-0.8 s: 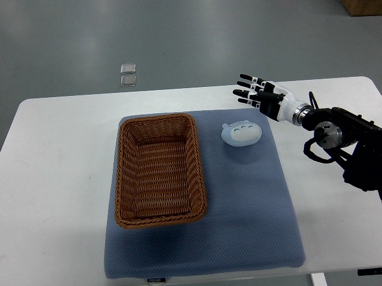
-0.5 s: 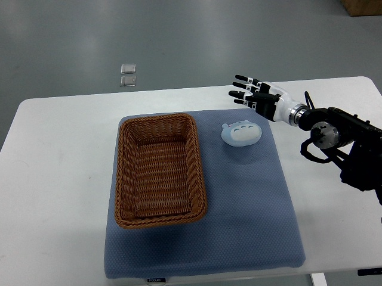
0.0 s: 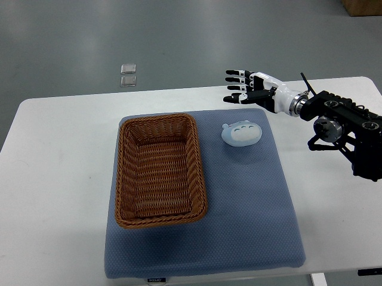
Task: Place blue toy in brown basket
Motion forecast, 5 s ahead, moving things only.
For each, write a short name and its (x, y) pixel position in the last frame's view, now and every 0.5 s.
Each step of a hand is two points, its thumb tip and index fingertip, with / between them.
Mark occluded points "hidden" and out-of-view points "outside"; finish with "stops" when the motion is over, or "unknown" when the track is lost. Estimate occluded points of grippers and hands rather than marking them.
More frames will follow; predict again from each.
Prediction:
blue plush toy: (241, 133) (241, 133) (241, 133) (241, 133) (241, 137) (238, 135) (220, 118) (167, 130) (145, 160) (147, 177) (147, 179)
black and white robot hand: (224, 99)/(226, 72) (240, 124)/(230, 94) (252, 144)/(232, 111) (249, 149)/(229, 117) (244, 151)/(227, 127) (238, 143)/(227, 126) (219, 124)/(211, 106) (167, 136)/(156, 116) (151, 169)/(125, 142) (166, 137)/(148, 101) (207, 104)/(206, 82)

